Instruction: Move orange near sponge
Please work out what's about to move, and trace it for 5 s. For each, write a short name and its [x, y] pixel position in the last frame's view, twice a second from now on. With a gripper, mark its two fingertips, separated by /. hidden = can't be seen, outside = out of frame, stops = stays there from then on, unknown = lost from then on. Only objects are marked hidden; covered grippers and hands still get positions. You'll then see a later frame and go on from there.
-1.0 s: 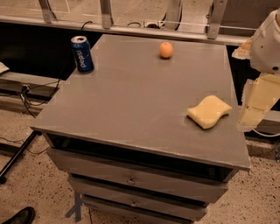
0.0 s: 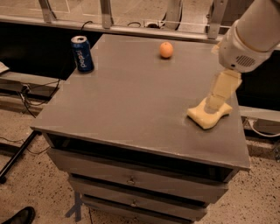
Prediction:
orange: [166, 50] [166, 50] [166, 50] [166, 50] [166, 50] [166, 50] [166, 50] [165, 50] [168, 48] [183, 53] [201, 63]
robot gripper: [210, 110]/[213, 50] [185, 88]/[200, 40] [166, 69]/[186, 35] [156, 60]/[175, 35] [151, 58]/[168, 38] [150, 58]/[165, 41] [150, 57]/[164, 42] [155, 53]/[162, 44] [160, 49]/[165, 42] [174, 56]/[179, 47] [193, 67]/[198, 56]

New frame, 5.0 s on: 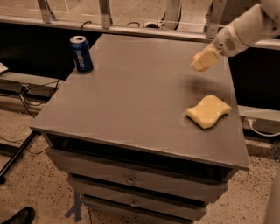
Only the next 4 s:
orange: [201, 63] [203, 72] [204, 82] [204, 89] [200, 93] [196, 96] stops
robot gripper: [193, 67]/[198, 56] [195, 77]/[199, 66] [196, 87]/[200, 75] [196, 95]/[201, 82] [193, 101]/[200, 83] [189, 107]/[199, 84] [200, 106]/[212, 78] [219, 101]/[230, 70] [237, 96]/[249, 61]

